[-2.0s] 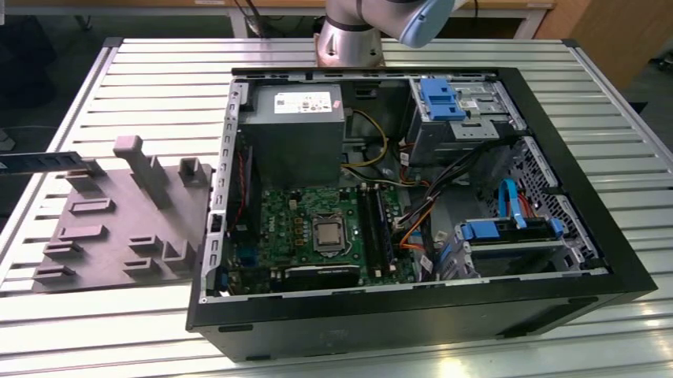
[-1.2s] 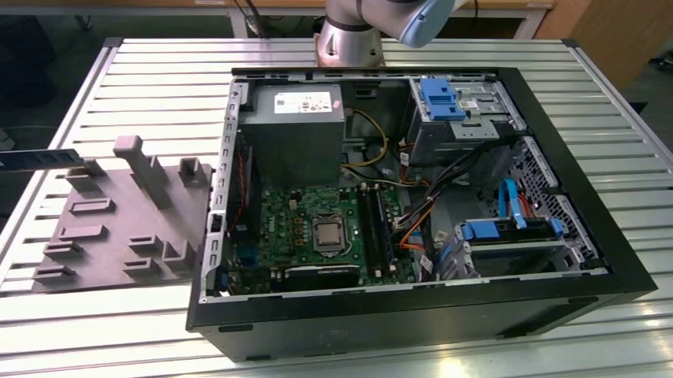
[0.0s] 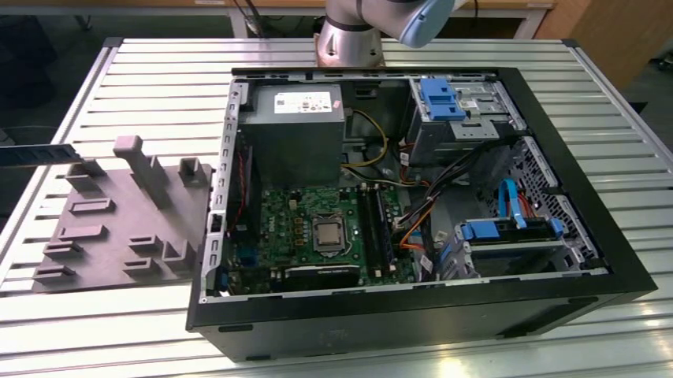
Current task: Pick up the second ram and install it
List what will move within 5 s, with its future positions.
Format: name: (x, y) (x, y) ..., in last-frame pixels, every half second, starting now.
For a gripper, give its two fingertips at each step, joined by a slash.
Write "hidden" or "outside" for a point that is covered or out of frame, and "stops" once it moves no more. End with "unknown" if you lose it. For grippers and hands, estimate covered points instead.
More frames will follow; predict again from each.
RAM stick: (1, 158) (0, 156) (0, 153) (0, 153) (0, 152) (1, 152) (2, 152) (4, 152) (8, 152) (11, 151) (13, 151)

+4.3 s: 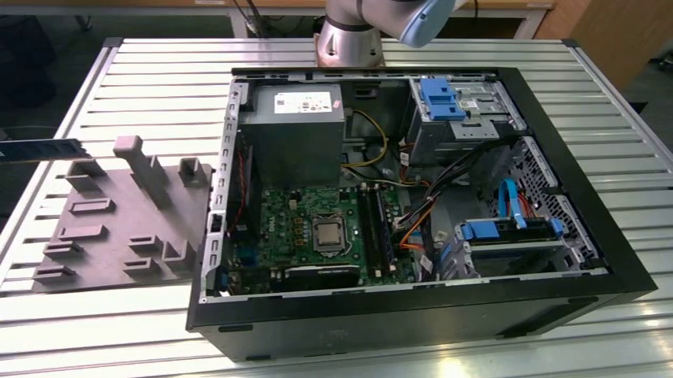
RAM stick: (9, 151) (12, 151) (15, 151) (18, 151) (20, 151) (23, 151) (25, 151) (27, 151) (29, 151) (33, 150) (36, 150)
gripper: outside outside outside outside outside outside outside (1, 154)/outside (3, 154)/(3, 156) (6, 154)/(5, 156) (9, 154)/(9, 156)

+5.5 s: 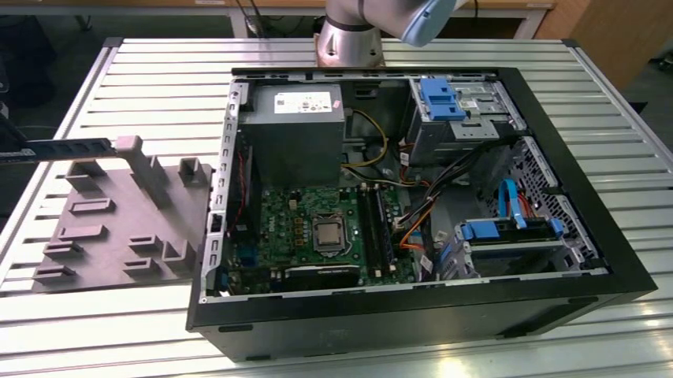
RAM stick: (39, 150) (42, 150) (45, 150) (48, 150) (52, 150) (55, 150) (57, 150) (60, 150) (63, 150) (66, 150) (69, 149)
gripper: (13, 154)/(12, 155) (16, 154)/(15, 155) (20, 153)/(19, 155) (23, 153)/(22, 155) (26, 153)/(25, 155) (29, 153)/(29, 155) (32, 153)/(32, 155) (36, 153)/(35, 154) (39, 153)/(38, 154) (42, 153)/(41, 154) (45, 153)/(44, 154)

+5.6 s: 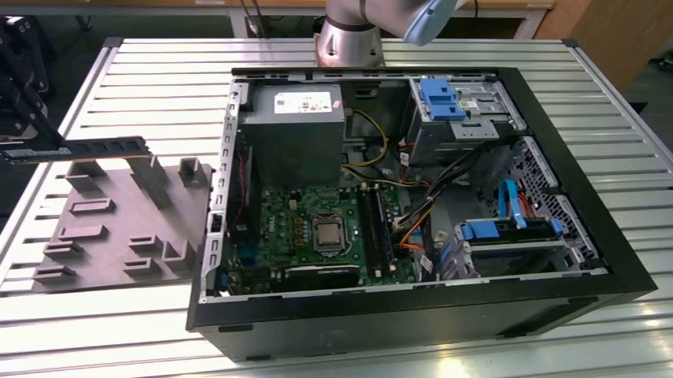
RAM stick: (73, 149) (76, 149) (79, 149) (83, 149) (87, 149) (90, 149) (94, 149) (97, 149) (102, 148) (105, 148) (108, 148)
gripper: (49, 152)/(49, 154) (53, 152)/(52, 154) (56, 152)/(55, 154) (59, 152)/(59, 153) (63, 152)/(62, 153) (67, 152)/(66, 153) (70, 152)/(70, 153) (74, 151)/(73, 153) (80, 151)/(79, 153) (83, 151)/(82, 152) (85, 151)/(85, 152)

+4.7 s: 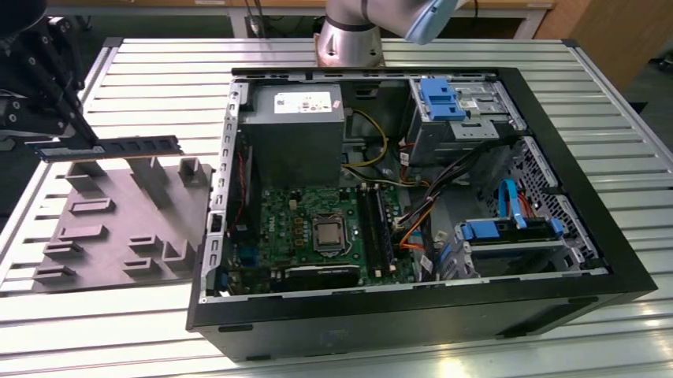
RAM stick: (106, 148) (109, 148) (113, 148) (117, 148) (121, 148) (125, 148) (129, 148) (133, 147) (137, 147) (141, 147) (144, 147)
gripper: (84, 151)/(83, 152) (87, 151)/(86, 152) (90, 151)/(90, 152) (94, 151)/(94, 152) (98, 150)/(98, 152) (102, 150)/(102, 152) (106, 150)/(106, 152) (111, 150)/(110, 151) (115, 150)/(114, 151) (119, 150)/(118, 151) (122, 149)/(122, 151)

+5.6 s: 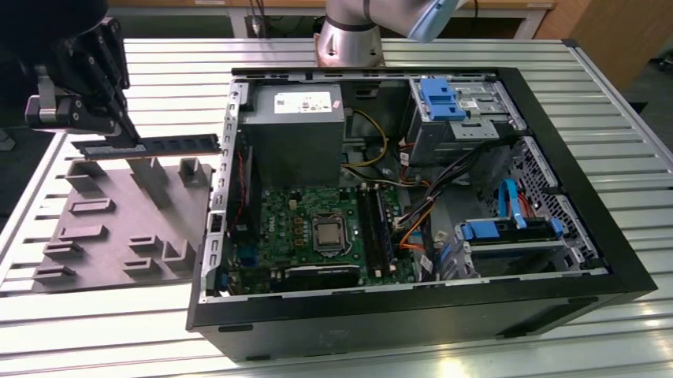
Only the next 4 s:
RAM stick: (148, 147) (151, 147) (155, 147) (159, 146) (163, 146) (166, 146) (170, 146) (172, 146) (176, 146)
gripper: (127, 149)/(126, 151) (130, 149)/(130, 151) (134, 149)/(133, 150) (138, 149)/(137, 150) (141, 149)/(141, 150) (145, 149)/(145, 150) (149, 148)/(148, 150) (152, 148)/(152, 150) (156, 148)/(155, 150)

